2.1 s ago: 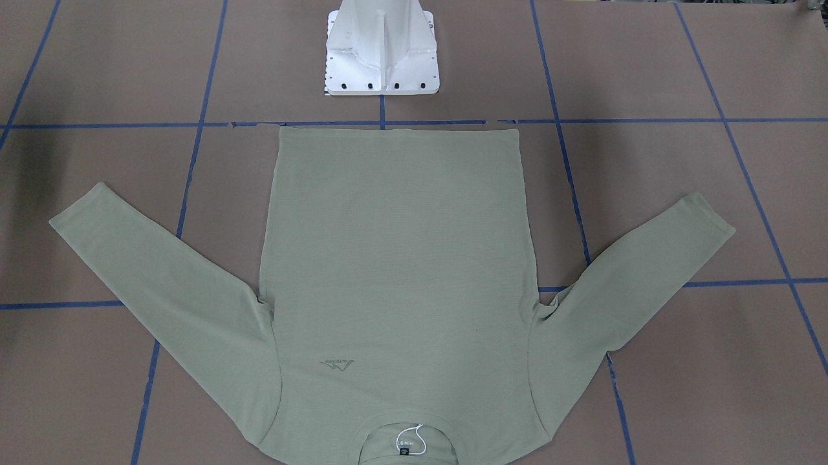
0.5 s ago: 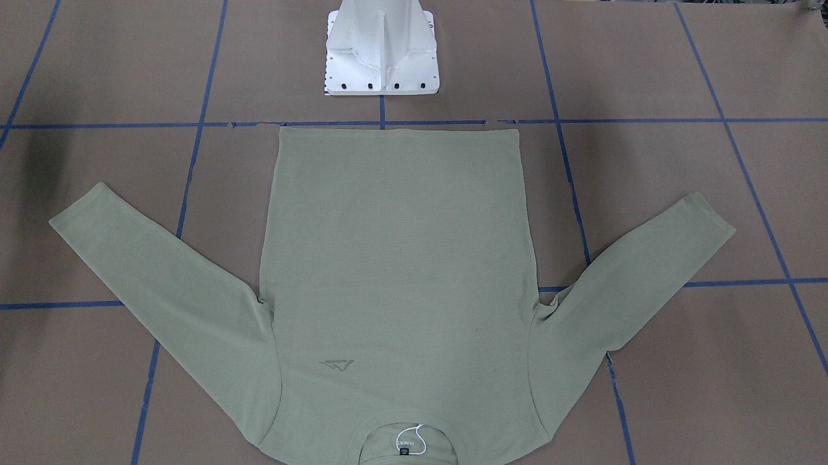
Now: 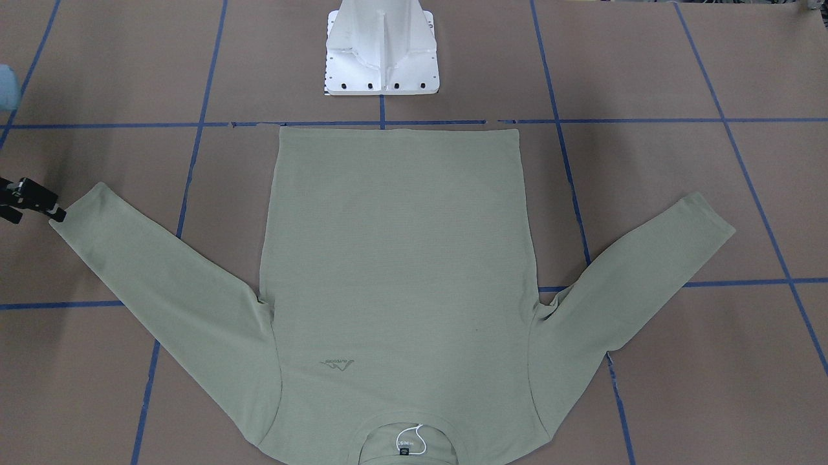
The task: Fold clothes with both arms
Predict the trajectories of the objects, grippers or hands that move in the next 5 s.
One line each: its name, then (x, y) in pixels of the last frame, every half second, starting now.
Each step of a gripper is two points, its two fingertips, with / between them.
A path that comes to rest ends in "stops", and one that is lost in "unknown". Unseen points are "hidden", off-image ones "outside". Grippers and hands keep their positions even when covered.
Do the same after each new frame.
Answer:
green long-sleeve shirt: (399, 302) (399, 302) (399, 302) (399, 302) (399, 302) (400, 303) (406, 303) (415, 302) (425, 302) (432, 301) (432, 301)
robot's right gripper: (61, 218)/(21, 219) (81, 221)/(47, 218) (76, 224)/(44, 217) (71, 225)/(52, 219) (65, 222)/(63, 221) (85, 218)/(84, 218) (183, 247)/(182, 246) (350, 294)/(349, 294) (491, 284)/(490, 283) (514, 276)/(513, 276) (526, 281)/(524, 281)

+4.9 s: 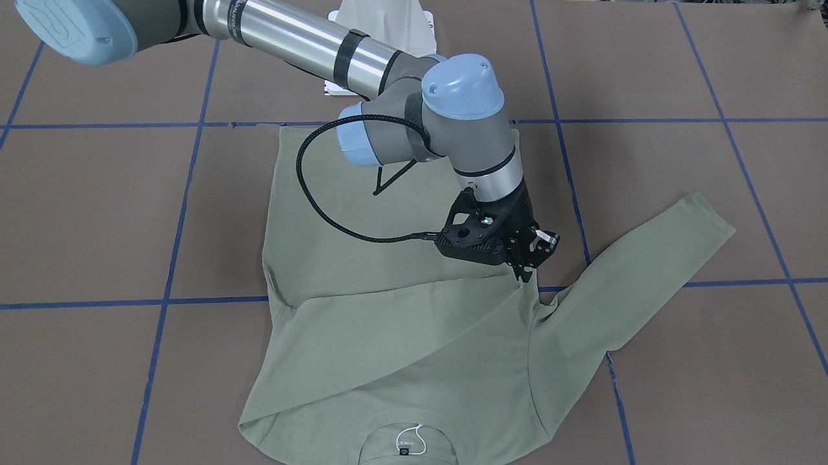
robot's left gripper: outside outside outside outside outside/(796, 195) (776, 217)/(740, 209) (741, 225)/(710, 218) (738, 224)/(710, 219) stops
robot's right gripper: (524, 280)/(523, 279) (534, 289)/(531, 289) (568, 294)/(533, 288) (564, 282)/(510, 273) (418, 285)/(377, 273) (294, 279)/(260, 264) (199, 285)/(166, 270) (190, 286)/(157, 272) stops

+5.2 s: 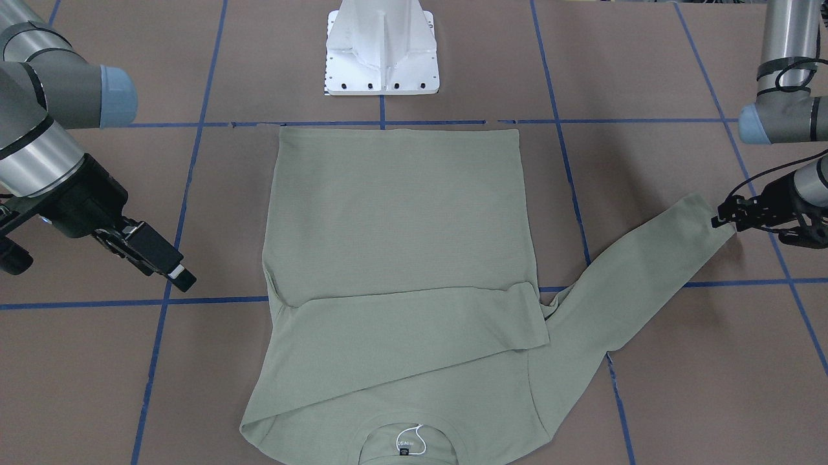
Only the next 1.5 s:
robot's left gripper: (735, 228)/(712, 224) (735, 228)/(712, 224) (729, 228)/(717, 225) (718, 227)/(717, 227)

